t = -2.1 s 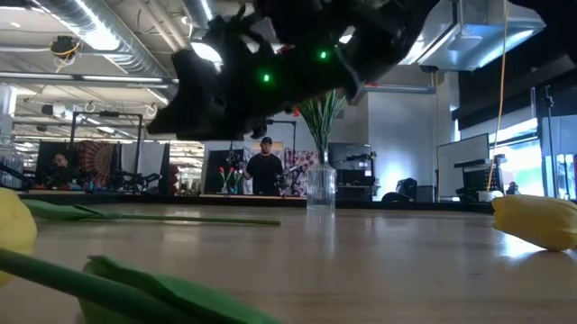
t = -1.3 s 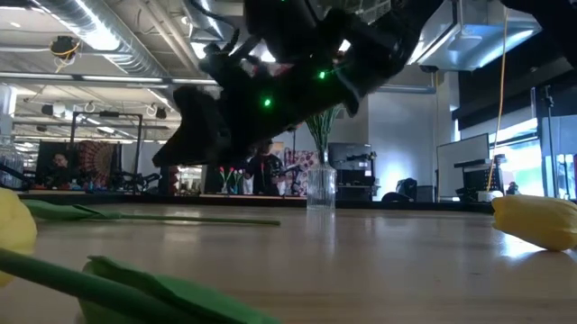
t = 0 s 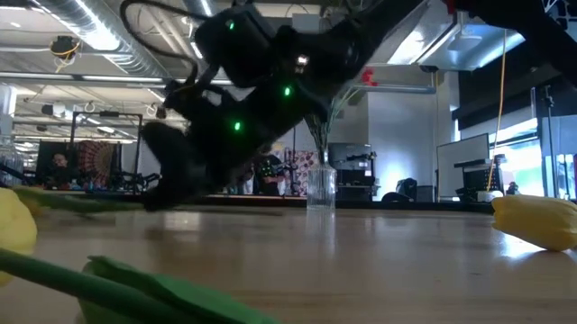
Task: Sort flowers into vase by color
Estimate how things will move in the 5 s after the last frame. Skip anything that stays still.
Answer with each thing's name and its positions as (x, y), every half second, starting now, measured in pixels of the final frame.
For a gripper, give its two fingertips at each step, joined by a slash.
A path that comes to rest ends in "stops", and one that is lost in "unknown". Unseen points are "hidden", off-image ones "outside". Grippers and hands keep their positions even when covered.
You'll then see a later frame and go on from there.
yellow tulip: (104, 204) (135, 142) (151, 137) (155, 142) (165, 117) (184, 47) hidden (236, 18) (229, 18) (227, 29) (230, 50)
robot's left gripper: outside outside outside outside outside (61, 54)/(27, 34) (134, 20)/outside outside outside (224, 9)/(224, 8) (242, 40)/(241, 39)
robot's right gripper: (153, 205)/(154, 205) (190, 135)/(191, 136) (202, 132)/(202, 132) (207, 137)/(207, 137) (212, 104)/(213, 104) (207, 49)/(207, 49) (248, 29)/(248, 29) (234, 7)/(234, 7) (224, 17)/(224, 17) (227, 15)/(245, 31) outside/(212, 17)

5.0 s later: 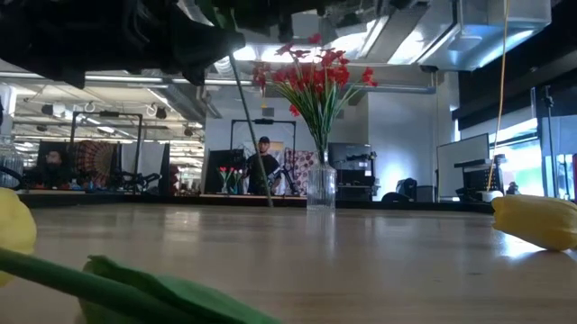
yellow tulip: (230, 50) (252, 11) hidden hidden (555, 22) hidden hidden hidden (570, 22) (565, 13) hidden
robot's left gripper: (242, 40)/(241, 39) (238, 38)/(235, 32) (206, 2)/outside outside outside outside outside outside outside outside outside
robot's right gripper: outside/(212, 17) (221, 18)/(221, 19) outside outside outside outside outside outside outside outside outside

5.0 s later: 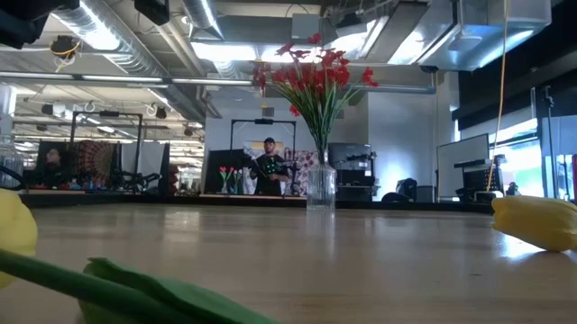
yellow tulip: (538, 221) (538, 221) (538, 221) (538, 221) (538, 221) (538, 221) (532, 202) (500, 110) hidden (545, 36) (548, 36)
robot's right gripper: outside outside outside outside outside outside outside (551, 128)/(549, 130) outside outside outside

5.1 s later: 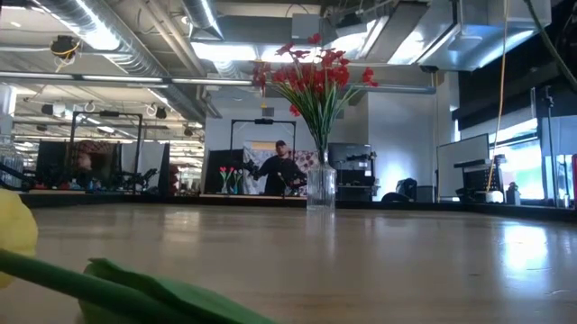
yellow tulip: (548, 36) (561, 18) (561, 28) (558, 35) (557, 34) (557, 34) (557, 34) (557, 34) hidden hidden hidden
yellow tulip: (99, 274) (99, 274) (99, 274) (99, 274) (99, 274) (99, 274) (99, 274) (99, 274) (99, 274) (86, 276) (63, 277)
robot's left gripper: outside outside outside outside outside outside outside (239, 20)/(237, 8) (239, 33)/(235, 19) (239, 40)/(236, 28) (239, 44)/(236, 31)
robot's right gripper: outside outside outside outside outside outside outside outside outside/(379, 65) outside outside

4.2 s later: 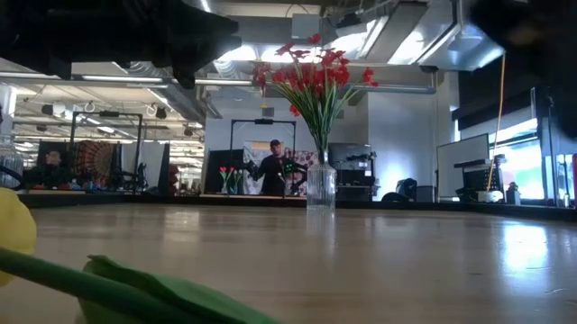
yellow tulip: hidden hidden hidden (557, 34) hidden hidden hidden hidden (557, 34) (561, 50) (559, 40)
yellow tulip: (99, 274) (77, 276) (54, 278) (41, 279) (41, 279) (41, 279) (41, 279) (41, 279) (41, 279) (41, 279) (145, 117)
yellow tulip: (95, 290) hidden hidden hidden hidden hidden hidden hidden (541, 38) (554, 50) (547, 41)
robot's left gripper: (239, 39)/(236, 26) (239, 41)/(236, 28) (239, 50)/(235, 38) (236, 46)/(231, 33) outside outside outside outside outside outside outside
robot's right gripper: outside/(557, 121) outside outside outside outside/(497, 180) outside/(286, 295) outside/(309, 251) (303, 206)/(210, 170) outside/(95, 116) outside/(31, 259) outside

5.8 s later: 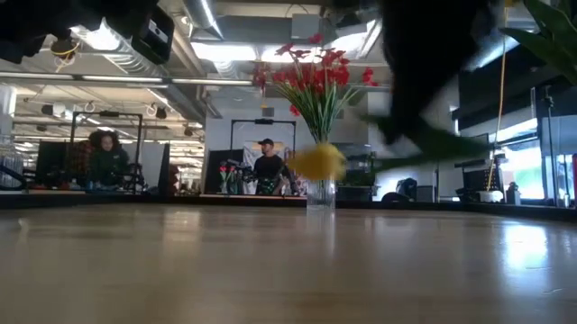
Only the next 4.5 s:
yellow tulip: (406, 153) (446, 231) (458, 110) (476, 35) (500, 31) (531, 26) (534, 29) (521, 38) (530, 38) (532, 38)
robot's left gripper: outside outside outside outside outside outside outside outside (239, 20)/(231, 7) (240, 22)/(232, 9)
robot's right gripper: (388, 139)/(388, 139) (410, 255)/(418, 250) (325, 53)/(325, 54) outside outside outside outside (495, 34)/(494, 41) (522, 9)/(512, 30) outside/(490, 4)

